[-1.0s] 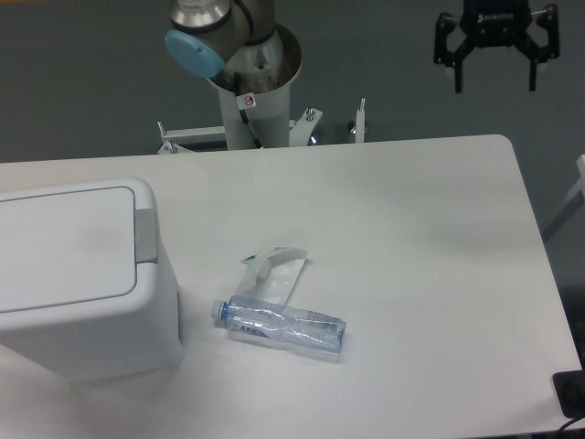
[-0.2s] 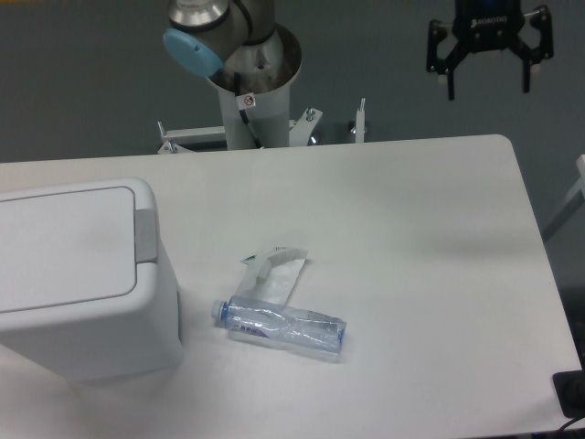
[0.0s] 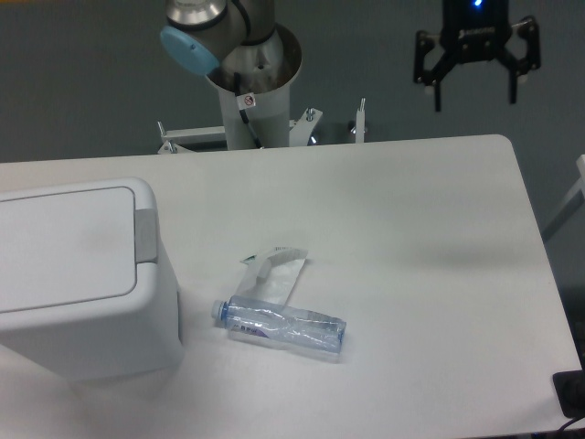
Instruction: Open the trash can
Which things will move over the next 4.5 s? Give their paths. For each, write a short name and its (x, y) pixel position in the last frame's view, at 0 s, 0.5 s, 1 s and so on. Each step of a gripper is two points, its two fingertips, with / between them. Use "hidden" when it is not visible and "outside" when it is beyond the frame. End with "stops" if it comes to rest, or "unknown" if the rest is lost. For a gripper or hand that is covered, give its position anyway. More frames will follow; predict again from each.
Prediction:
gripper: (514, 98)/(445, 106) (432, 148)/(365, 154) (293, 197)/(229, 197) (235, 229)/(168, 223) (223, 235)/(157, 229) (216, 242)/(151, 237) (216, 245)/(152, 240) (214, 246)/(146, 239) (323, 222)/(250, 226) (491, 182)/(423, 201)

